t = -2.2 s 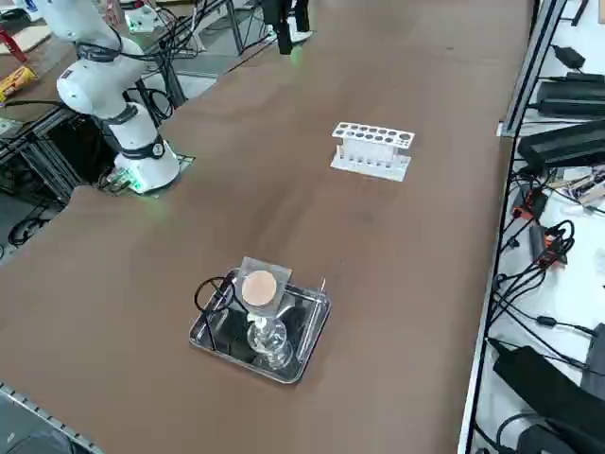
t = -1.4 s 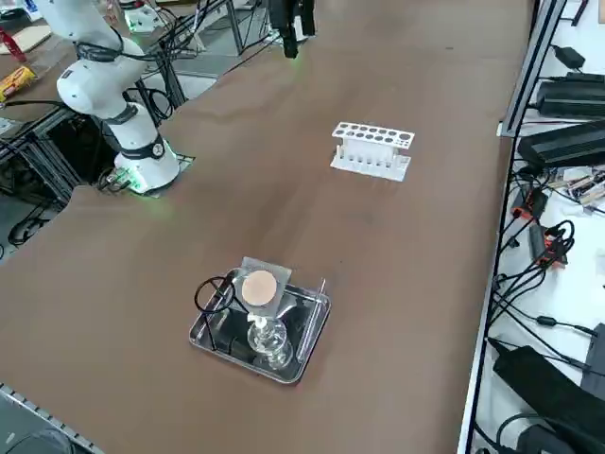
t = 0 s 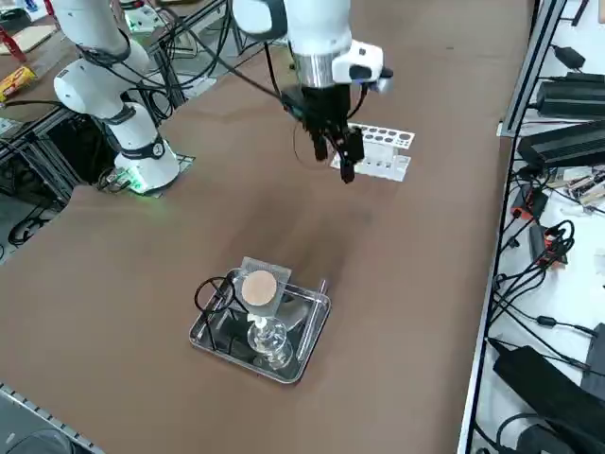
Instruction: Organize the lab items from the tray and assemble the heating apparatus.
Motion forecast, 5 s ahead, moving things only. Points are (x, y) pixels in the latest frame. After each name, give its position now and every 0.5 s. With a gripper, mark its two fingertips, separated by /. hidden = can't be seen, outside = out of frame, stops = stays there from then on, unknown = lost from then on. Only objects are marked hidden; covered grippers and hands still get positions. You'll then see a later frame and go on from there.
clear glass test tube: (311, 321) (311, 321) (311, 321) (311, 321) (311, 321) (311, 321) (311, 321) (311, 321) (311, 321) (312, 321) (321, 311)
gripper: (347, 179)/(321, 157) (353, 222)/(318, 206) (345, 255)/(309, 243) (341, 271)/(304, 261) (337, 286)/(303, 277) (336, 290)/(307, 282) (335, 290)/(308, 283) (334, 291)/(310, 285) (334, 292)/(313, 287) (333, 292)/(321, 289) (338, 288)/(330, 286)

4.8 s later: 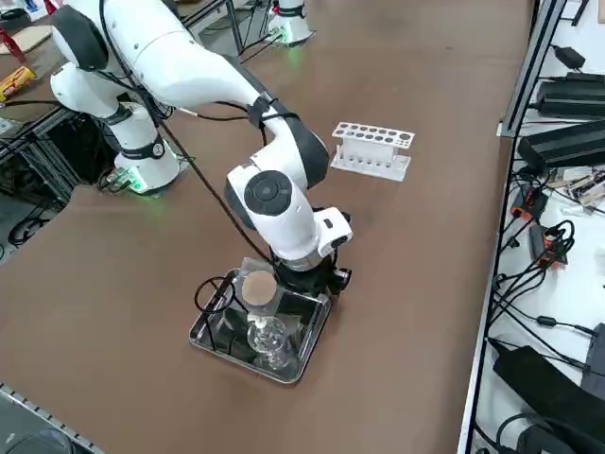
clear glass test tube: (312, 321) (330, 302) (350, 255) hidden hidden hidden hidden hidden hidden hidden hidden
gripper: (333, 292)/(324, 289) (350, 272)/(341, 270) (377, 221)/(368, 217) (409, 154)/(400, 150) (426, 108)/(417, 104) (428, 77)/(419, 74) (427, 62)/(418, 60) (429, 56)/(420, 54) (426, 72)/(418, 71) (425, 78)/(416, 77) (423, 80)/(415, 79)

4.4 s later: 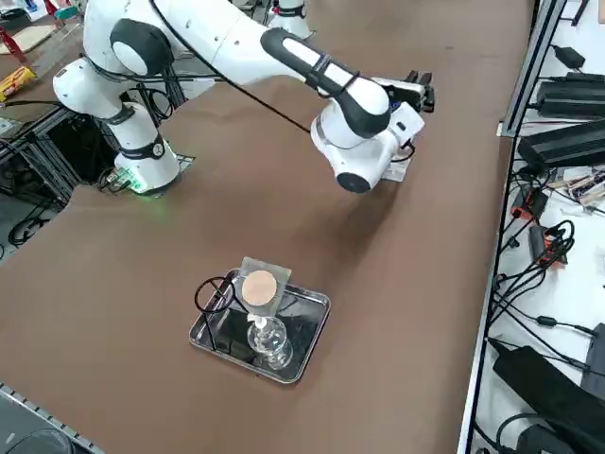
gripper: (426, 76)/(417, 74) (423, 80)/(415, 78) (422, 80)/(414, 78) (421, 80)/(412, 79) (419, 80)/(410, 79) (415, 86)/(406, 85) (414, 87)/(405, 86) (412, 89)/(404, 88) (410, 92)/(402, 91) (409, 95)/(401, 94) (408, 100)/(400, 100)

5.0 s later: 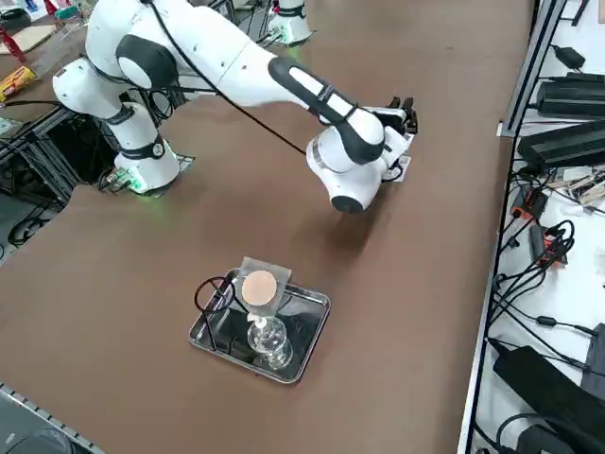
gripper: (408, 100)/(400, 100) (407, 104)/(399, 103) (413, 105)/(392, 103) (419, 106)/(389, 103) (419, 111)/(386, 105) (398, 139)/(364, 126) (361, 179)/(330, 156) (311, 237)/(292, 200) (284, 283)/(282, 239) (275, 313)/(286, 269) (266, 339)/(284, 299)

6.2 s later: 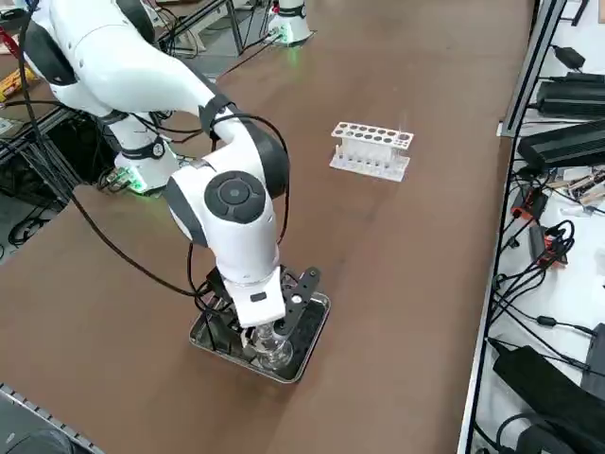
glass alcohol lamp: (267, 336) (267, 336) (267, 336) (267, 336) (271, 334) (276, 331) (298, 303) (329, 253) (337, 213) (341, 184) (332, 187)
gripper: (250, 341)/(271, 307) (251, 341)/(269, 311) (252, 341)/(269, 313) (253, 340)/(268, 317) (256, 337)/(266, 321) (260, 336)/(268, 324) (288, 312)/(294, 299) (325, 244)/(331, 232) (338, 189)/(344, 181) (339, 179)/(344, 171) (326, 184)/(331, 177)

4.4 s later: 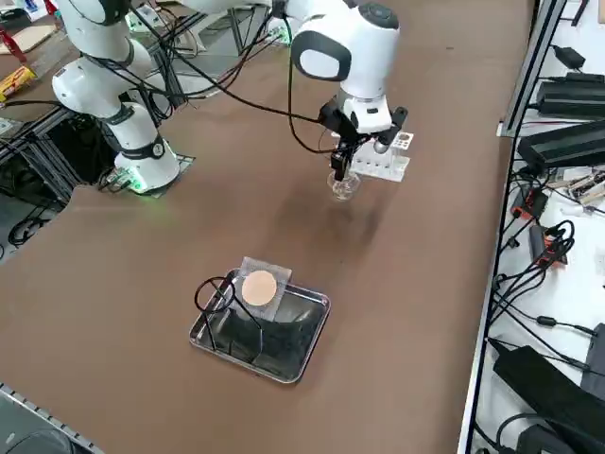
glass alcohol lamp: (343, 183) (334, 186) (325, 191) (319, 199) (315, 205) stops
gripper: (339, 178)/(344, 171) (329, 184)/(334, 177) (321, 186)/(326, 179) (315, 195)/(320, 188) (309, 201)/(316, 193) (304, 204)/(322, 183) (287, 207)/(311, 186) (243, 247)/(278, 226) (218, 285)/(257, 271) (216, 299)/(251, 293) (213, 297)/(246, 295)

